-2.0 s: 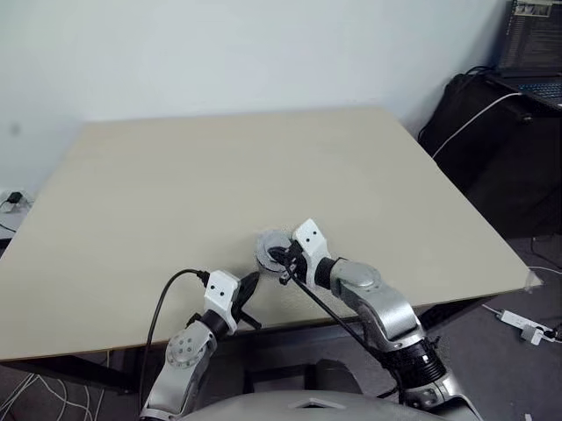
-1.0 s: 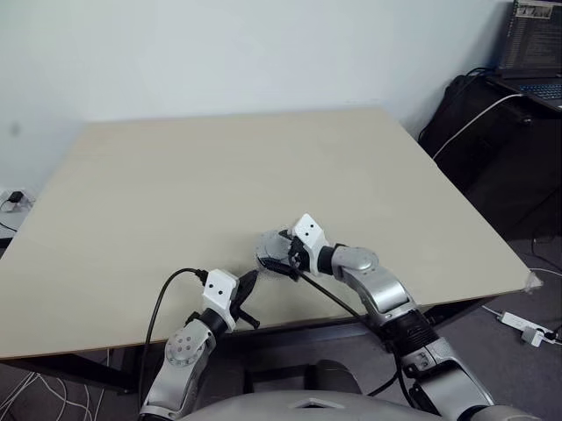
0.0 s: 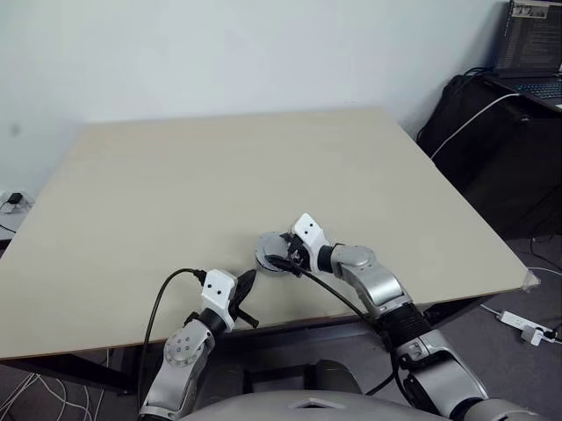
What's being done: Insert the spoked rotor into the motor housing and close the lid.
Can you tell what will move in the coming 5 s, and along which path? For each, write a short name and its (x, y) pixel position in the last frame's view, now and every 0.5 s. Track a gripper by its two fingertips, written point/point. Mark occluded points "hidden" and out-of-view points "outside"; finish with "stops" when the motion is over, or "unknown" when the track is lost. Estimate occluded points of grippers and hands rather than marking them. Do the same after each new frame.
left gripper: (254, 269)/(256, 271) (254, 269)/(257, 271) (254, 268)/(257, 270) (255, 267)/(257, 268) (243, 253)/(246, 254) (222, 237)/(225, 238) (253, 241)/(253, 244) (260, 243)/(259, 246) (267, 246)/(266, 249) (272, 247)/(271, 251) (277, 246)/(276, 250)
right gripper: (265, 257)/(281, 235) (266, 258)/(281, 237) (266, 260)/(281, 238) (267, 261)/(281, 239) (267, 262)/(282, 239) (267, 263)/(281, 241) (267, 264)/(281, 241) (267, 266)/(282, 242) (268, 267)/(283, 243) (272, 270)/(289, 243) (297, 292)/(318, 268)

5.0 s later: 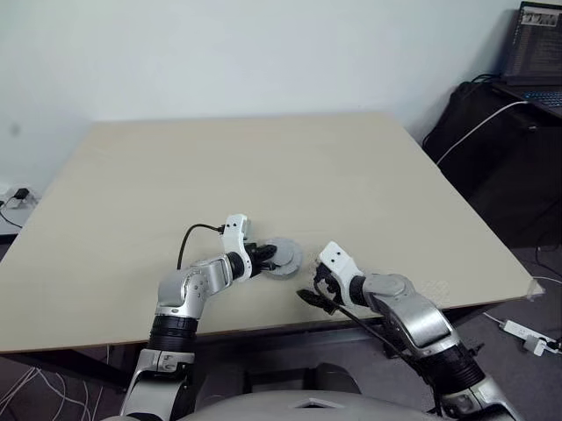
gray round lid: (283, 255) (282, 254) (278, 255) (276, 254) (271, 254) (267, 255) stops
gray motor housing: (283, 260) (282, 259) (278, 260) (276, 259) (271, 259) (267, 259) stops
left gripper: (277, 246)/(276, 250) (278, 246)/(277, 249) (276, 246)/(275, 249) (276, 246)/(275, 249) (273, 245)/(272, 248) (269, 243)/(268, 246) (267, 243)/(266, 247) (267, 245)/(266, 248) (265, 244)/(264, 247) (262, 244)/(262, 247) (231, 225)/(231, 232)
right gripper: (297, 292)/(318, 268) (302, 242)/(328, 244) (289, 246)/(299, 253) (276, 251)/(286, 258) (276, 253)/(286, 262) (277, 257)/(285, 268) (270, 258)/(278, 269) (266, 256)/(276, 268) (268, 260)/(277, 271) (271, 262)/(279, 272) (274, 262)/(281, 272)

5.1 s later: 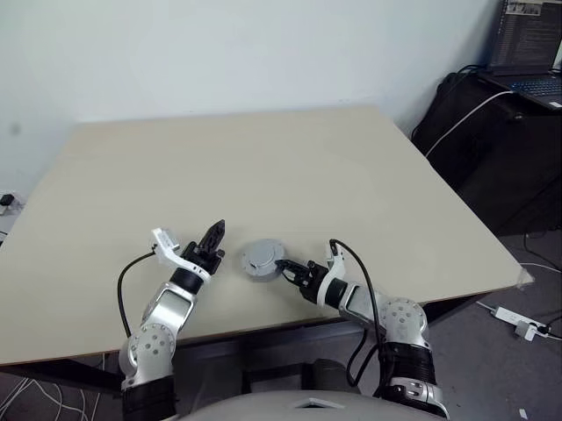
gray round lid: (263, 256) (270, 241) (262, 243) (252, 250) (241, 249) (228, 234) (216, 220) (211, 217) (212, 219) stops
gray motor housing: (263, 261) (270, 246) (262, 248) (252, 255) (241, 254) (228, 239) (216, 224) (211, 221) (212, 224) stops
left gripper: (223, 220)/(223, 228) (237, 266)/(235, 277) (242, 257)/(239, 276) (243, 250)/(242, 274) (240, 243)/(239, 265) (229, 228)/(228, 248) (217, 213)/(217, 231) (213, 210)/(214, 228) (214, 210)/(215, 230) (210, 219)/(216, 236) (203, 228)/(223, 240)
right gripper: (275, 261)/(282, 272) (283, 247)/(289, 258) (277, 249)/(283, 260) (268, 256)/(275, 268) (266, 260)/(276, 268) (277, 260)/(295, 259) (288, 260)/(314, 249) (293, 265)/(322, 252) (298, 266)/(326, 253) (305, 265)/(336, 254) (321, 261)/(356, 254)

